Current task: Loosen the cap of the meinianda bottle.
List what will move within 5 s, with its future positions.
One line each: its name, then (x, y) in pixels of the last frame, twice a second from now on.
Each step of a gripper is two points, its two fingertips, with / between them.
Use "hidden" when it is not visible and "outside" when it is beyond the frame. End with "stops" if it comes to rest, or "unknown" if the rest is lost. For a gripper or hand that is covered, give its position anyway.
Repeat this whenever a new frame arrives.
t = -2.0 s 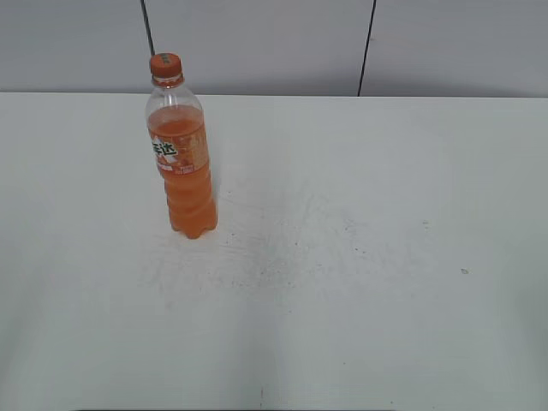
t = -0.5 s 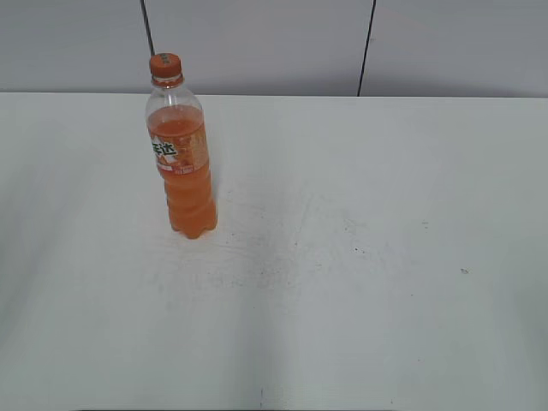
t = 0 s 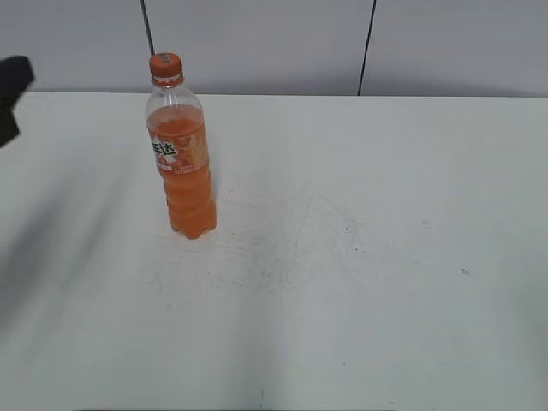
orange soda bottle: (181, 154) (181, 154) (181, 154) (181, 154) (182, 153) (205, 157) (264, 161) (301, 173) (303, 179) stops
orange bottle cap: (165, 65) (165, 65) (165, 65) (165, 65) (165, 64) (196, 67) (261, 71) (304, 85) (307, 93) stops
robot's left gripper: outside/(14, 53) (77, 127)/(100, 153) (127, 133)/(140, 172) (196, 149)/(203, 182) (206, 159)/(210, 180) (229, 162)/(232, 184) (312, 152)/(314, 179) (326, 179)/(329, 205) (325, 187)/(328, 213) stops

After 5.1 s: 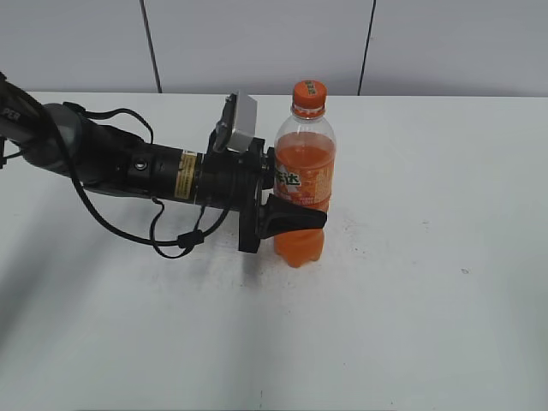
robot's right gripper: outside outside outside (414, 22)/(464, 36) (317, 57)/(371, 72) (280, 81)/(335, 91) (283, 93)/(334, 100) (296, 94)/(323, 98) (297, 100)/(319, 93) (305, 106)/(312, 87) (310, 108)/(307, 86)

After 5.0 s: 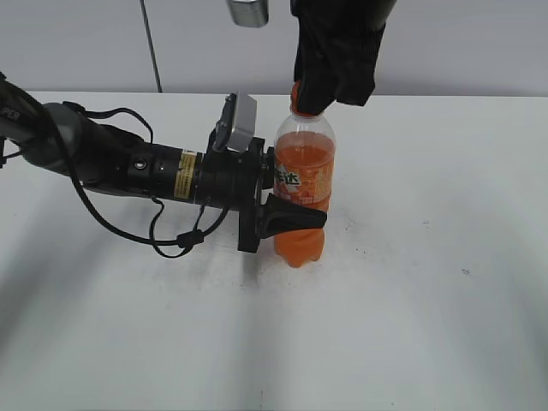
orange bottle cap: (307, 93) (318, 71) (336, 34) hidden hidden (539, 280) (514, 272) stops
robot's left gripper: (327, 188)/(329, 214) (326, 188)/(328, 215) (327, 190)/(328, 217) (327, 190)/(328, 217) (327, 190)/(328, 217) (327, 190)/(328, 217) (327, 190)/(328, 217) (326, 188)/(329, 214) (329, 180)/(332, 217) (335, 88)/(339, 132) outside
robot's right gripper: (310, 108)/(307, 86) (306, 87)/(302, 64) (307, 52)/(315, 31) (428, 54)/(452, 45) outside (527, 280)/outside (511, 264)/(545, 267) (507, 259)/(543, 264) (514, 210)/outside (532, 172)/outside outside

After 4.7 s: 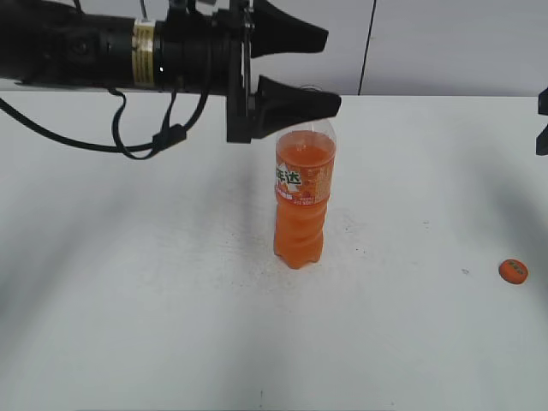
robot's left gripper: (332, 44)/(340, 90) outside (92, 0)/(142, 20) (27, 73)/(82, 85) (7, 164)/(64, 167) outside outside stops
robot's right gripper: (543, 154)/outside outside outside outside outside outside outside stops

